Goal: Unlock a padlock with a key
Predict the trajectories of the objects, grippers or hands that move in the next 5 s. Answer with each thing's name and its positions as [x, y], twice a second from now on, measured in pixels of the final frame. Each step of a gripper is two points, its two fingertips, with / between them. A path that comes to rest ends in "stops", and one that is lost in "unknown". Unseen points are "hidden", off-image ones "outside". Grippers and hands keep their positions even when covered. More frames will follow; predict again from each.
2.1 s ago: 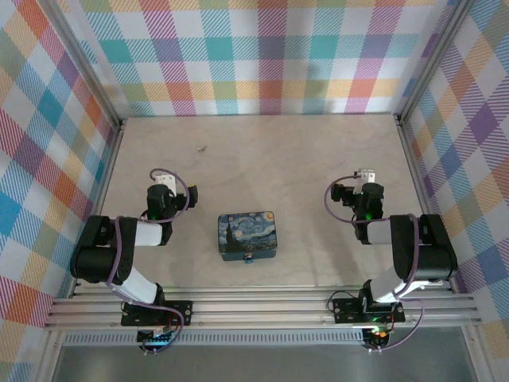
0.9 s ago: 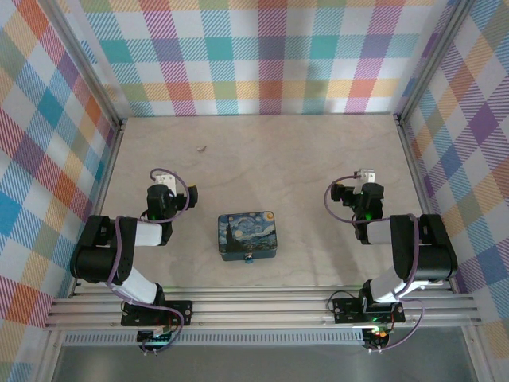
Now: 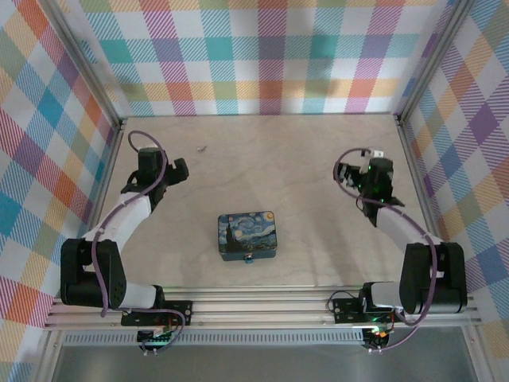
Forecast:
Starry Night tin box: [247, 236] [247, 236] [247, 236] [247, 234] [252, 217] [270, 175] [278, 159] stops
small blue padlock: [248, 259] [248, 259] [248, 259] [249, 258] [254, 240] [272, 194] [277, 178] stops
robot's left gripper: [153, 172]/[180, 166] [175, 221]/[195, 211] [199, 240]/[210, 232] [214, 242]/[224, 236] [226, 224]/[232, 221] [251, 170]/[255, 168] [255, 156]/[264, 152] [230, 148]/[243, 143] [201, 151]/[211, 147] [197, 150]/[207, 146] [197, 152]/[204, 150]
robot's right gripper: [344, 163]/[372, 166] [313, 195]/[334, 198] [279, 229]/[298, 230] [266, 229]/[284, 231] [265, 210]/[282, 210] [285, 162]/[300, 165] [288, 154]/[306, 158] [295, 152]/[315, 157] [295, 176]/[314, 181] stops

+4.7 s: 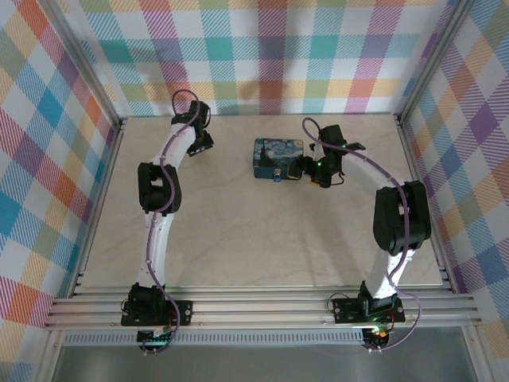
small silver key: hidden hidden hidden hidden hidden hidden hidden hidden hidden [249, 189] [261, 193]
robot's left gripper: [196, 150]/[205, 147] [197, 153]/[204, 151] [201, 152]/[201, 152] [199, 150]/[199, 150] [199, 139]/[208, 136] [194, 147]/[204, 142] [201, 148]/[203, 148] [198, 166]/[198, 166] [221, 181]/[221, 181] [250, 188]/[250, 188] [259, 193]/[259, 193]
robot's right gripper: [293, 174]/[311, 179] [292, 174]/[311, 179] [292, 173]/[311, 178] [292, 177]/[311, 182] [293, 180]/[312, 184] [294, 182]/[314, 186] [294, 182]/[314, 186] [297, 184]/[316, 188] [291, 184]/[306, 190] [273, 180]/[279, 185] [267, 178]/[270, 181]

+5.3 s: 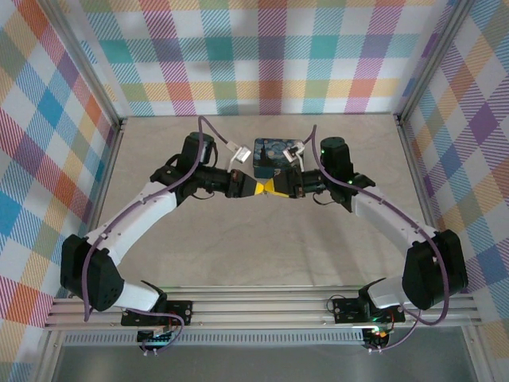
small silver key: [264, 192] [268, 193] [268, 195] [267, 197] [268, 198] [276, 185] [271, 194] [270, 198] [267, 199] [264, 196] [260, 190]
robot's left gripper: [264, 190]/[264, 190] [268, 191]/[268, 191] [267, 197]/[267, 197] [266, 198]/[266, 198] [263, 195]/[265, 198] [241, 187]/[252, 195] [271, 190]/[274, 194] [271, 193]/[271, 193] [269, 192]/[269, 192] [264, 196]/[264, 196] [249, 193]/[257, 199]
robot's right gripper: [265, 186]/[267, 187] [267, 189]/[269, 189] [266, 190]/[269, 190] [266, 190]/[267, 191] [268, 188]/[268, 188] [281, 178]/[281, 178] [272, 183]/[272, 183] [269, 184]/[270, 183] [265, 180]/[269, 179] [263, 185]/[263, 185] [262, 176]/[262, 176]

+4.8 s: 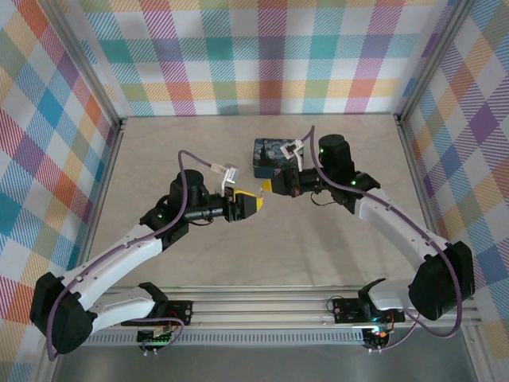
robot's left gripper: [255, 196]/[262, 202] [251, 189]/[255, 192] [256, 182]/[257, 184] stops

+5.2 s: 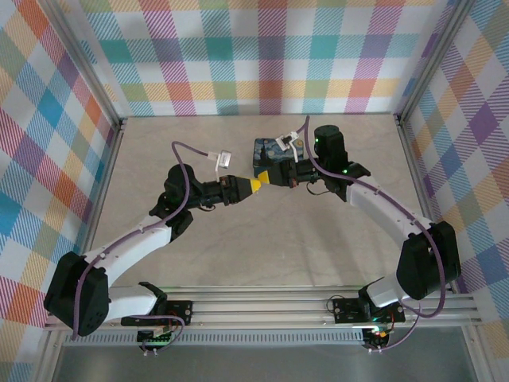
Starry Night tin box: [278, 159] [278, 159] [278, 159] [278, 159] [278, 159] [278, 159] [278, 159] [279, 160] [279, 161] [281, 184] [284, 192]
small blue padlock: hidden hidden hidden hidden hidden hidden hidden [277, 179] [277, 180] [279, 205] hidden
small silver key: [258, 187] [259, 189] [259, 189] [259, 188] [260, 189] [259, 187] [252, 190] [245, 195] [243, 200] [242, 204] [245, 214]
robot's left gripper: [258, 182]/[260, 184] [259, 184]/[260, 185] [257, 184]/[260, 186] [257, 183]/[259, 184] [259, 184]/[260, 185] [259, 185]/[259, 185] [251, 189]/[251, 189] [242, 198]/[242, 198] [242, 201]/[242, 201] [240, 205]/[240, 205] [245, 219]/[245, 219]
robot's right gripper: [260, 175]/[260, 175] [260, 174]/[260, 174] [260, 173]/[260, 173] [262, 175]/[262, 175] [262, 175]/[262, 175] [262, 175]/[262, 175] [262, 169]/[270, 167] [267, 148]/[278, 146] [272, 157]/[281, 155] [276, 182]/[283, 180] [281, 186]/[296, 183]

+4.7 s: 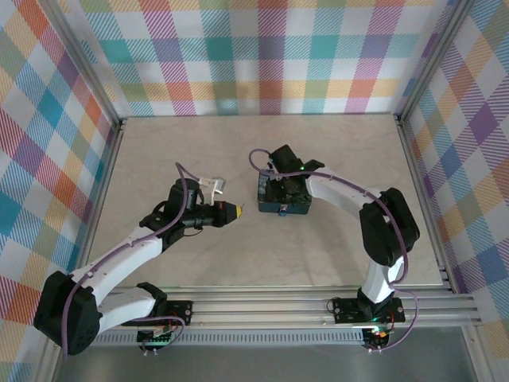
small silver key: [243, 208] [247, 218] [245, 225] [244, 228] [244, 228] [242, 228] [244, 227] [251, 224] [259, 220] [267, 216] [269, 216]
robot's left gripper: [241, 210]/[241, 210] [246, 221]/[246, 221] [245, 229]/[245, 229] [244, 229]/[244, 229] [243, 230]/[243, 230] [242, 230]/[242, 230] [241, 229]/[241, 229] [258, 225]/[258, 225] [265, 220]/[265, 220] [270, 216]/[270, 216] [270, 217]/[270, 217]
robot's right gripper: [276, 189]/[287, 185] [287, 203]/[302, 201] [281, 214]/[295, 215] [277, 208]/[290, 209] [280, 205]/[289, 206] [277, 205]/[283, 205] [270, 207]/[276, 207] stops

